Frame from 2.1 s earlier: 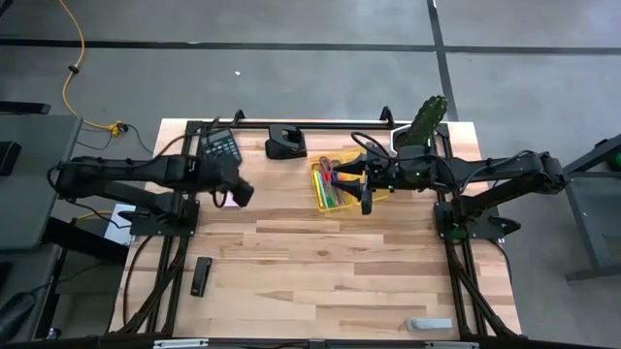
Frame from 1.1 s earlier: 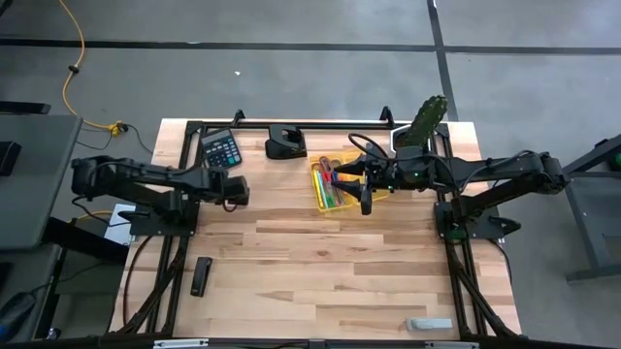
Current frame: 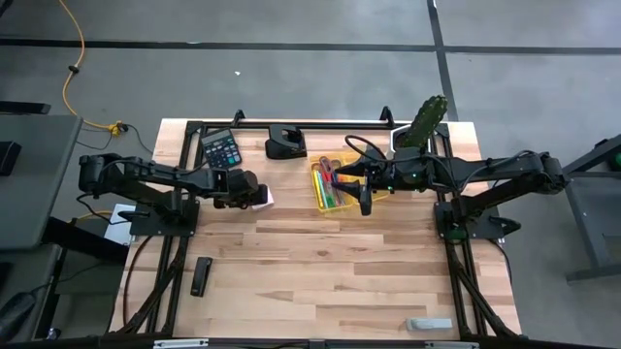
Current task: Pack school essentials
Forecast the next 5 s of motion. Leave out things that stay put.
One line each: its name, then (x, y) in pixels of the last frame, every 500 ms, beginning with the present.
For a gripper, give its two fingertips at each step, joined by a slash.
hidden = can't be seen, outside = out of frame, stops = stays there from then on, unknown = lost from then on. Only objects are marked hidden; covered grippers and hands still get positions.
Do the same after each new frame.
robot's left gripper: (249, 202)/(257, 201) (253, 199)/(253, 199) (258, 181)/(258, 181) (269, 192)/(271, 195) (257, 198)/(254, 211) (261, 202)/(257, 214) (259, 199)/(256, 210) (258, 204)/(258, 204) (260, 195)/(260, 195) (258, 185)/(258, 185) (255, 190)/(256, 193)

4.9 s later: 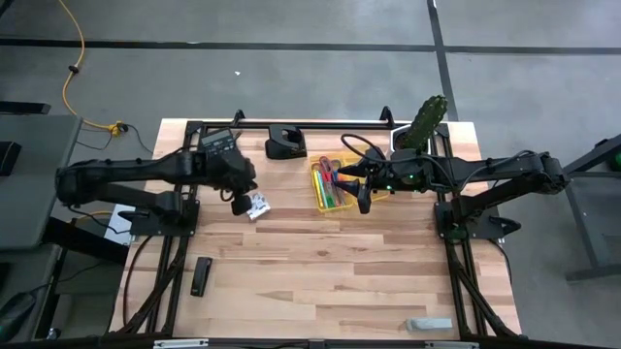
pink sticky note pad: (256, 206) (256, 206) (256, 206) (259, 198) (262, 191) (271, 173) (272, 145) (274, 144) (295, 152) (299, 150) (309, 148)
robot's left gripper: (256, 186)/(256, 187) (252, 193)/(258, 201) (254, 195)/(259, 203) (256, 196)/(256, 197) (260, 185)/(260, 185) (263, 168)/(263, 168) (259, 141)/(259, 141) (260, 140)/(260, 140) (283, 148)/(283, 148) stops
robot's right gripper: (335, 183)/(338, 172) (335, 183)/(338, 172) (335, 183)/(338, 172) (335, 182)/(338, 171) (335, 182)/(339, 171) (335, 181)/(339, 170) (332, 176)/(336, 164) (331, 172)/(334, 161) (311, 158)/(320, 149) (305, 157)/(312, 149) (308, 152)/(309, 151)

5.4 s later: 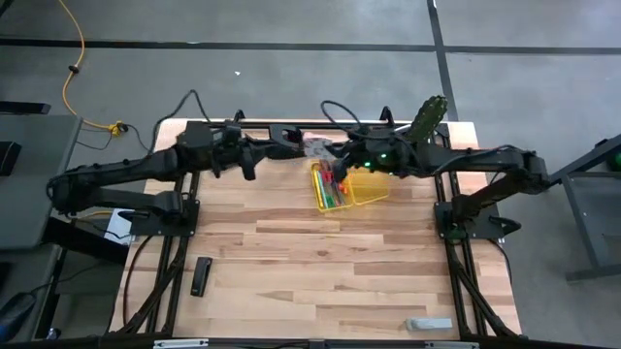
pink sticky note pad: (317, 146) (332, 159) (333, 173) (334, 187) stops
robot's left gripper: (276, 144)/(277, 146) (257, 151)/(257, 161) (258, 148)/(259, 159) (258, 148)/(259, 159) (258, 148)/(259, 159) (258, 151)/(260, 161) (273, 159)/(276, 168) (296, 189)/(296, 189) (312, 193)/(312, 193) stops
robot's right gripper: (325, 149)/(325, 149) (354, 153)/(354, 153) (352, 150)/(352, 150) (340, 186)/(340, 186) (341, 188)/(342, 188) (334, 176)/(340, 172) (376, 182)/(378, 181) (398, 186)/(398, 186) (392, 185)/(392, 185) (386, 185)/(386, 185) (378, 178)/(378, 178)

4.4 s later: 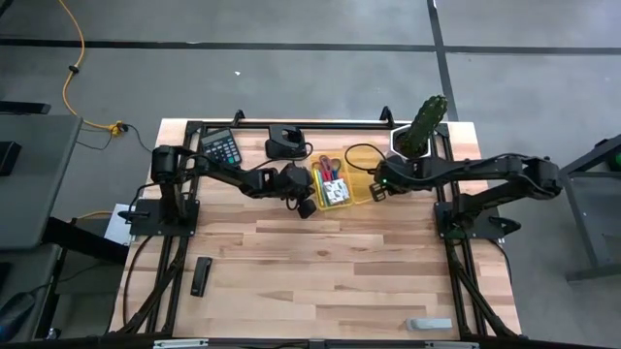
pink sticky note pad: (336, 192) (335, 191) (339, 191) (339, 191) (338, 192) (338, 193) (338, 193) (338, 193) (338, 193) (340, 192) (349, 189)
yellow plastic pencil case: (347, 178) (342, 176) (337, 176) (335, 176) (334, 177) (334, 178) (334, 179) (334, 180) (334, 181) (336, 180) (345, 177)
robot's left gripper: (315, 192)/(315, 192) (315, 193)/(315, 193) (317, 191)/(317, 191) (318, 192)/(318, 192) (315, 192)/(315, 192) (300, 166)/(300, 166) (301, 169)/(301, 169) (302, 173)/(302, 173) (304, 167)/(304, 167) stops
robot's right gripper: (387, 186)/(387, 186) (380, 178)/(380, 178) (361, 179)/(361, 179) (347, 183)/(347, 183) (341, 187)/(341, 187) (336, 189)/(336, 189) (339, 193)/(339, 193) (334, 184)/(334, 184) (327, 172)/(327, 172) (326, 181)/(326, 181) (338, 159)/(338, 159)

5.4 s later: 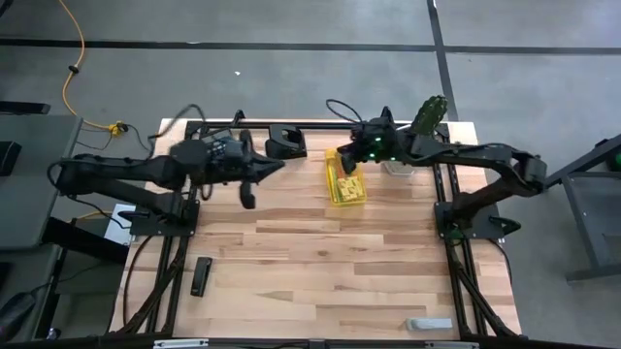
robot's left gripper: (286, 164)/(286, 164) (259, 166)/(259, 166) (263, 174)/(263, 174) (256, 195)/(256, 195) (250, 202)/(250, 202) (250, 204)/(250, 204) (250, 204)/(250, 204) (250, 204)/(250, 204) (247, 202)/(247, 202) stops
robot's right gripper: (338, 151)/(338, 151) (352, 169)/(352, 169) (356, 173)/(356, 173) (356, 181)/(356, 181) (357, 182)/(357, 182) (375, 198)/(375, 198) (395, 206)/(395, 206) (387, 206)/(387, 206) stops

